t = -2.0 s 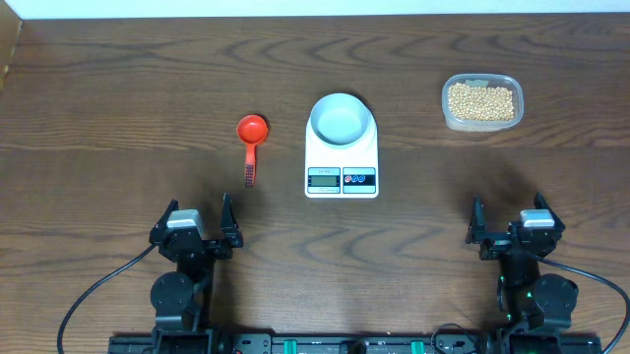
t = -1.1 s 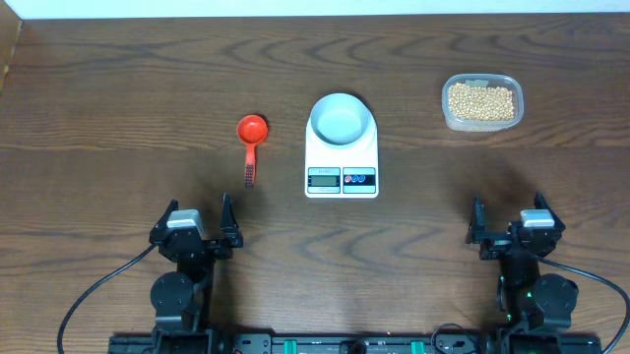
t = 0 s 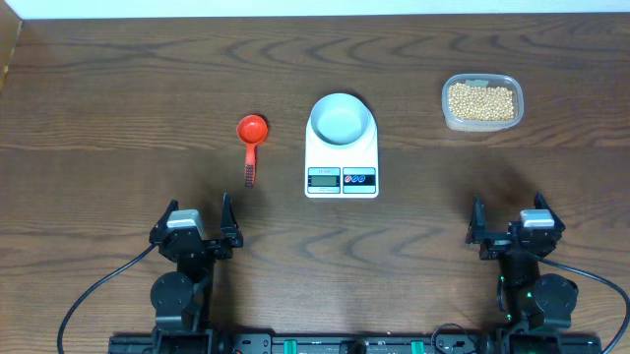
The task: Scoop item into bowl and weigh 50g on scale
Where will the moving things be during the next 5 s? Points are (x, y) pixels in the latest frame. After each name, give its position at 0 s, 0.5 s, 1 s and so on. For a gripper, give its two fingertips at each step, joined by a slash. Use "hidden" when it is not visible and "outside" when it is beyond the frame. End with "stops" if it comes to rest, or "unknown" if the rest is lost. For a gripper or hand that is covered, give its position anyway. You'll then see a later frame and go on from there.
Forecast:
robot's left gripper: (178, 201)/(227, 198) (178, 201)/(227, 198) (178, 201)/(227, 198) (178, 201)/(227, 198) (178, 201)/(227, 198) (178, 197)/(227, 193) (174, 162)/(224, 158) (177, 131)/(226, 130) (185, 118)/(232, 120) (199, 122)/(241, 125) (208, 126)/(248, 128)

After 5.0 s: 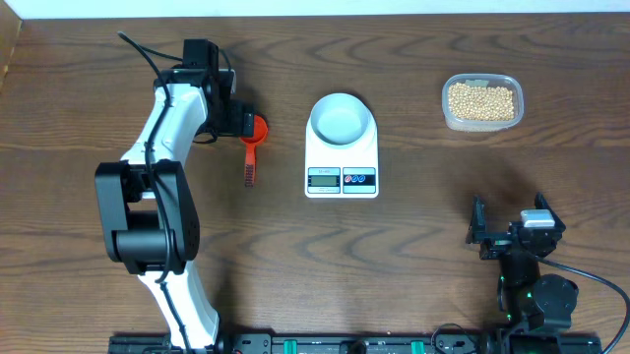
red measuring scoop: (252, 142) (252, 142) (252, 142) (252, 143) (252, 143) (250, 142) (246, 142) (245, 142) (245, 143) (240, 139) (235, 134)
robot's left gripper: (208, 126)/(248, 128) (213, 133)/(252, 134) (215, 137)/(253, 138) (215, 137)/(253, 138) (215, 137)/(253, 138) (222, 137)/(247, 138) (228, 137)/(242, 138) (232, 136)/(237, 136) (234, 135)/(235, 135) (227, 126)/(229, 126) (218, 123)/(220, 123)

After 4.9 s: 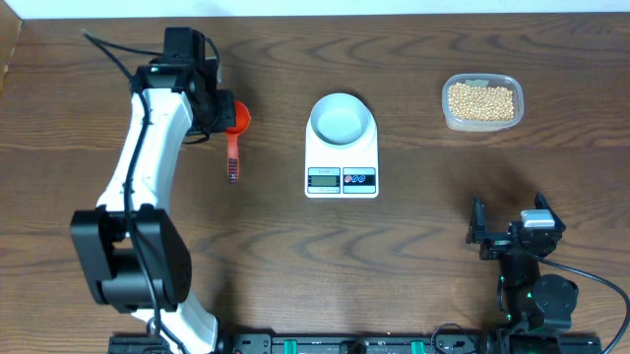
red measuring scoop: (234, 131) (237, 146) (250, 146) (256, 148) (256, 143) (255, 135) (254, 129) (270, 112) (313, 114) (326, 116) (332, 118)
robot's left gripper: (220, 121)/(221, 121) (218, 144)/(219, 144) (236, 147)/(238, 146) (238, 157)/(239, 155) (238, 155)/(239, 154) (238, 144)/(239, 142) (239, 140)/(239, 138) (249, 121)/(249, 120) (300, 125)/(300, 123) (311, 128)/(311, 127) (315, 129)/(316, 128)
robot's right gripper: (476, 198)/(533, 195) (476, 198)/(533, 195) (476, 198)/(533, 195) (476, 198)/(533, 195) (485, 189)/(544, 189) (499, 161)/(559, 165) (438, 101)/(474, 90) (420, 85)/(433, 99) (371, 104)/(386, 115) (353, 117)/(370, 125) (345, 125)/(362, 132)

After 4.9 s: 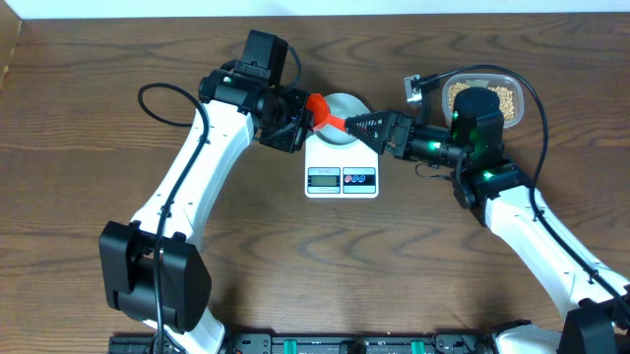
red measuring scoop: (330, 117) (343, 119) (348, 118) (349, 118) (349, 117) stops
robot's left gripper: (313, 129)/(313, 127) (326, 133)/(327, 132) (330, 130)/(331, 129) (331, 130)/(332, 129) (332, 129)/(333, 127) (332, 128)/(333, 127) (332, 128)/(333, 127) (333, 128)/(333, 126) (338, 129)/(339, 127) stops
robot's right gripper: (346, 124)/(364, 132) (347, 126)/(360, 131) (349, 127)/(359, 130) (349, 127)/(359, 130) (351, 124)/(361, 127) (353, 123)/(361, 125) (355, 118)/(362, 121) (357, 118)/(362, 120) stops

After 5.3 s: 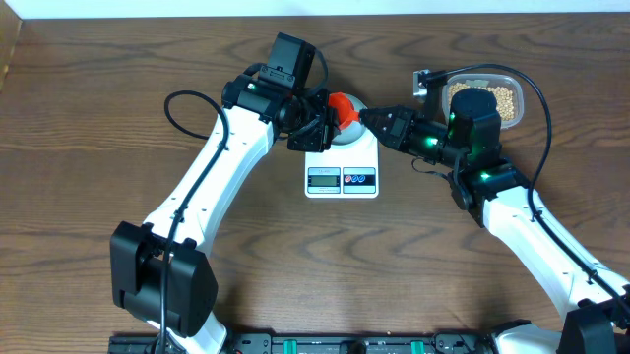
red measuring scoop: (353, 115) (353, 114) (353, 114) (353, 114) (353, 114) (353, 113) (353, 113) (362, 107) (381, 104) (396, 108) (429, 97)
robot's left gripper: (339, 129)/(339, 127) (339, 129)/(339, 127) (339, 129)/(339, 127) (339, 129)/(339, 127) (339, 129)/(339, 127) (336, 150)/(342, 107) (327, 146)/(334, 100) (300, 125)/(310, 74) (283, 122)/(303, 76) (268, 114)/(301, 81) (250, 114)/(293, 98)
robot's right gripper: (361, 115)/(364, 116) (363, 115)/(363, 115) (361, 115)/(364, 116) (363, 114)/(364, 114) (365, 113)/(365, 113) (365, 112)/(365, 112) (365, 112)/(365, 112) (377, 107)/(377, 107) (397, 102)/(397, 102) (412, 110)/(412, 110) (440, 94)/(440, 94)

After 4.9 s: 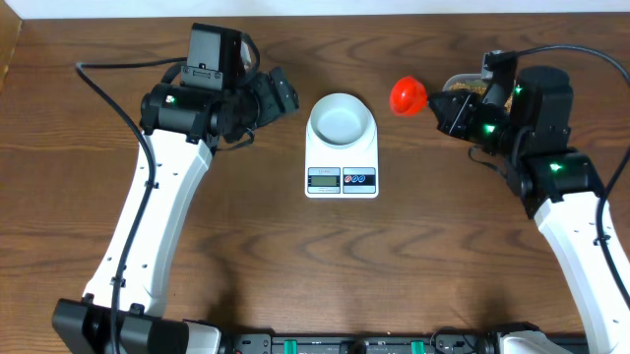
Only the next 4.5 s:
red measuring scoop: (419, 98) (469, 91) (477, 92) (484, 92) (490, 92) stops
robot's left gripper: (253, 114)/(295, 94) (251, 123)/(282, 123) (282, 128)/(284, 128) (319, 152)/(320, 152) (327, 161)/(329, 161) (326, 156)/(327, 155) (328, 162)/(329, 161) (340, 169)/(341, 168) (339, 177)/(340, 177) (341, 177)/(343, 177)
robot's right gripper: (431, 97)/(431, 97) (479, 90)/(479, 90) (495, 91)/(495, 91) (496, 91)/(496, 91) (497, 91)/(497, 91) stops

